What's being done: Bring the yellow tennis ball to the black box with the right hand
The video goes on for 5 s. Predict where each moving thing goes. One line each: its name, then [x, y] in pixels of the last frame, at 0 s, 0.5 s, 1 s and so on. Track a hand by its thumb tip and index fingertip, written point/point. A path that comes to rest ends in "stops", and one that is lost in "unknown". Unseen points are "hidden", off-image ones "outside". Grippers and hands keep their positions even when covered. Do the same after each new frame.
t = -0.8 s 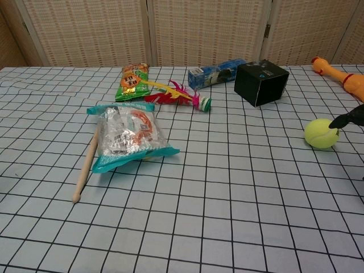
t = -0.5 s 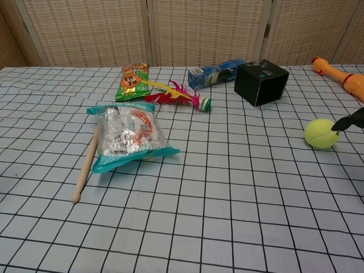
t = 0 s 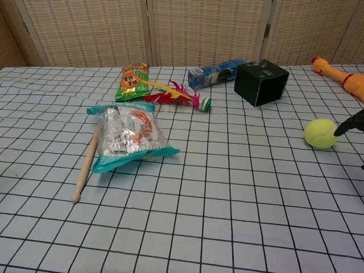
yellow tennis ball: [321, 134] [321, 134] [321, 134] [321, 134] [318, 129] [314, 122] [310, 118] [304, 116] [303, 113] [302, 109] [296, 104]
right robot hand: [361, 167]/[334, 135] [363, 169]/[356, 156] [363, 167]/[360, 163] [350, 164]/[341, 161] [339, 158]/[329, 155] [335, 150]/[326, 148] [336, 144]/[328, 143] [331, 141]/[324, 140] [325, 138]/[318, 138] [321, 133]/[315, 133] [317, 126]/[312, 127]

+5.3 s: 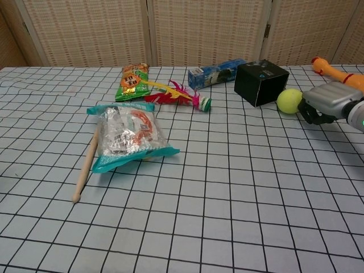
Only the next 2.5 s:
yellow tennis ball: [291, 101] [285, 100] [279, 99] [274, 98] [264, 93] [257, 86]
right robot hand: [316, 122]/[310, 123] [312, 121]/[306, 123] [302, 115]/[296, 116] [298, 117]/[286, 113] [287, 119]/[272, 98] [285, 119]/[267, 87]

